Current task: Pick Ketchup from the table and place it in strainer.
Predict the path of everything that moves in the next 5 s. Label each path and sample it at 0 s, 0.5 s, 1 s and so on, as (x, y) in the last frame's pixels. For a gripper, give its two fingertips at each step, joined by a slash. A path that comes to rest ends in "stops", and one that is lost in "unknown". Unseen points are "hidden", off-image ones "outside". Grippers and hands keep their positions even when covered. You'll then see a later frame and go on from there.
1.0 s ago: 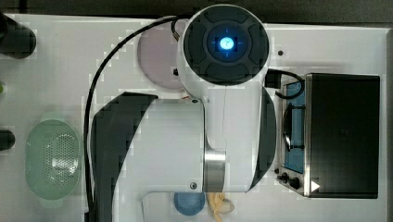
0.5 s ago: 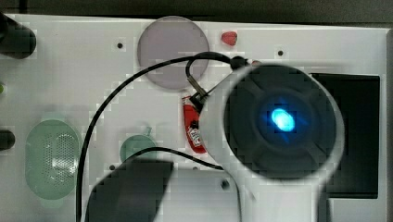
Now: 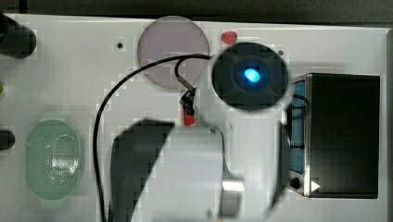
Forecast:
red ketchup bottle: (195, 126) (195, 126) (195, 126) (195, 126) (195, 125) (196, 123) (194, 103) (122, 102) (53, 147) (56, 158) (58, 162)
gripper: (228, 138)/(196, 112) (219, 140)/(189, 133) (216, 128)/(188, 128) (214, 127)/(189, 129) (205, 134)/(186, 136) (207, 128)/(189, 131) (212, 119)/(187, 122) (137, 117)/(109, 117) (60, 158)/(35, 158) (52, 169)/(19, 165) (85, 159)/(55, 148)

